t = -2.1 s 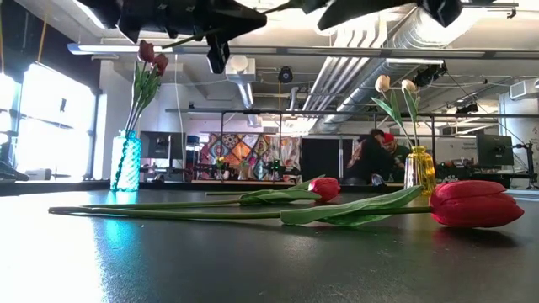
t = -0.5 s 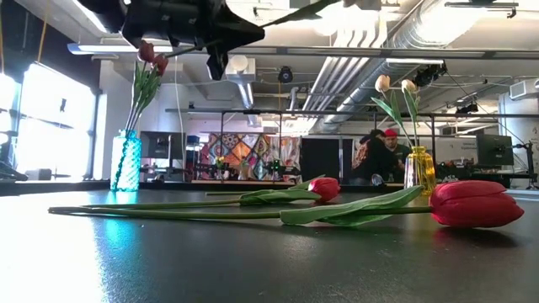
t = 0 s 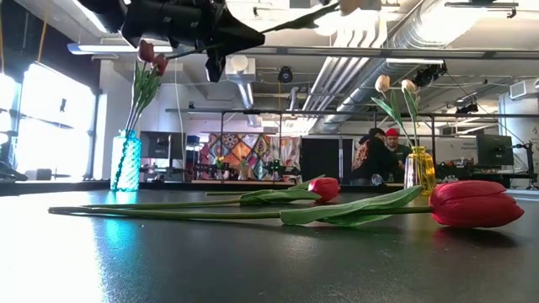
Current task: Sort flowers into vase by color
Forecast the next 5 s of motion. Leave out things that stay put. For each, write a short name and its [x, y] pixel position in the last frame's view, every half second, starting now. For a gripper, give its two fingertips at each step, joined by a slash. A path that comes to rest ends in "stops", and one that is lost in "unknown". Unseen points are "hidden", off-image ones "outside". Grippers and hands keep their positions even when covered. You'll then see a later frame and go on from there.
pale peach tulip: [269, 30] [271, 38] [271, 39] [271, 41] [267, 42] [264, 43] [261, 42] [258, 40] [259, 42] [265, 45] [292, 50]
left gripper: [264, 36]/[264, 42] [264, 45]/[263, 51] [264, 47]/[263, 52] [263, 48]/[263, 53] [262, 49]/[262, 54] [261, 49]/[260, 54] [262, 47]/[261, 52] [263, 44]/[262, 49] [263, 48]/[262, 53] [262, 55]/[260, 63] [260, 66]/[255, 77]
right gripper: outside outside outside [371, 14]/[371, 19] [366, 36]/[365, 45] [342, 26]/[340, 48] [307, 26]/[305, 43] [271, 26]/[271, 38] [263, 30]/[264, 37] [265, 39]/[266, 44] [287, 53]/[289, 58]

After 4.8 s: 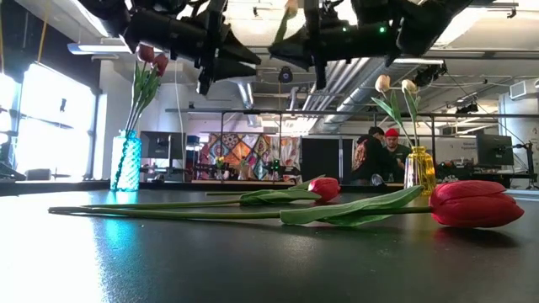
pale peach tulip: [275, 47] [318, 53] [369, 59] [400, 65] [410, 75] [413, 90] [405, 112] stops
left gripper: [261, 61]/[257, 73] [257, 72]/[252, 83] [256, 77]/[250, 87] [256, 77]/[250, 87] [256, 77]/[250, 87] [256, 77]/[250, 87] [256, 77]/[250, 87] [257, 72]/[252, 82] [255, 77]/[251, 87] [263, 108]/[256, 116] [290, 138]/[278, 144]
right gripper: [268, 49]/[269, 54] [316, 59]/[317, 63] [366, 61]/[368, 65] [397, 62]/[400, 65] [407, 71]/[411, 74] [411, 80]/[417, 84] [402, 70]/[414, 76] [384, 41]/[393, 48] [370, 41]/[375, 53] [361, 57]/[367, 69] [369, 73]/[375, 84]

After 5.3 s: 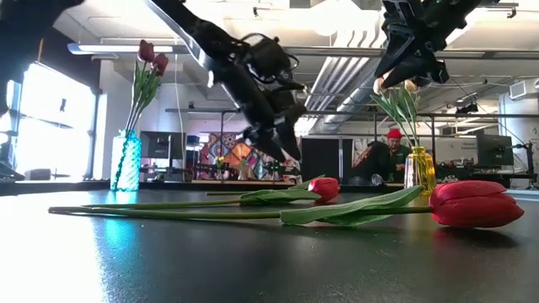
red tulip: [276, 190] [276, 190] [276, 190] [276, 190] [272, 189] [287, 126] [295, 35] [305, 4] hidden hidden hidden
left gripper: [300, 160]/[285, 162] [299, 178]/[286, 177] [265, 189]/[249, 190] [258, 192]/[251, 192] [251, 192]/[247, 192] [268, 123]/[264, 124] [278, 36]/[274, 40] outside outside outside outside
right gripper: [374, 77]/[381, 88] [376, 72]/[384, 83] [375, 72]/[383, 84] [374, 74]/[383, 85] [374, 74]/[382, 85] [360, 48]/[368, 63] [335, 10]/[342, 20] outside outside outside outside

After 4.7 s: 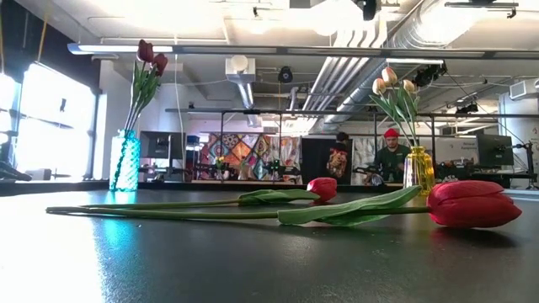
red tulip: hidden hidden hidden hidden hidden [265, 9] [221, 7] [195, 6] hidden hidden hidden

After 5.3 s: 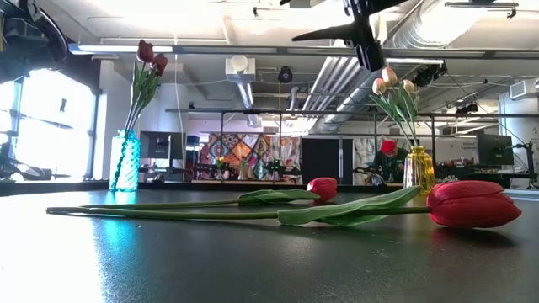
red tulip: [240, 199] [240, 199] [240, 199] [240, 199] [240, 199] [239, 199] [237, 199] [234, 199] [233, 199] [228, 198] [219, 196]
right gripper: [280, 3]/[291, 40] [264, 33]/[281, 69] [258, 70]/[280, 105] [272, 123]/[298, 151] [277, 129]/[303, 157] [279, 132]/[306, 159] [290, 148]/[318, 171] [301, 164]/[330, 183] [301, 178]/[331, 194] [290, 181]/[317, 195] [276, 162]/[297, 174]

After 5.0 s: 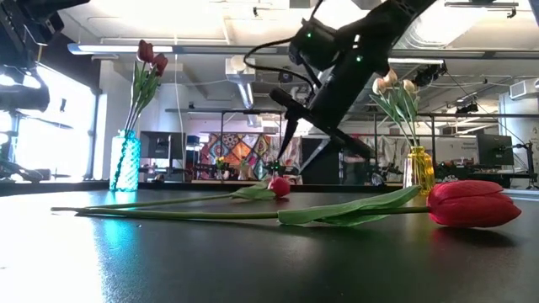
red tulip: [219, 196] [219, 196] [222, 196] [246, 195] [201, 93] [152, 42] [106, 10] [120, 14] [131, 17] hidden hidden
right gripper: [276, 162]/[297, 174] [259, 170]/[281, 186] [250, 183]/[272, 197] [261, 180]/[269, 186] [201, 65]/[203, 70] outside outside outside outside outside outside

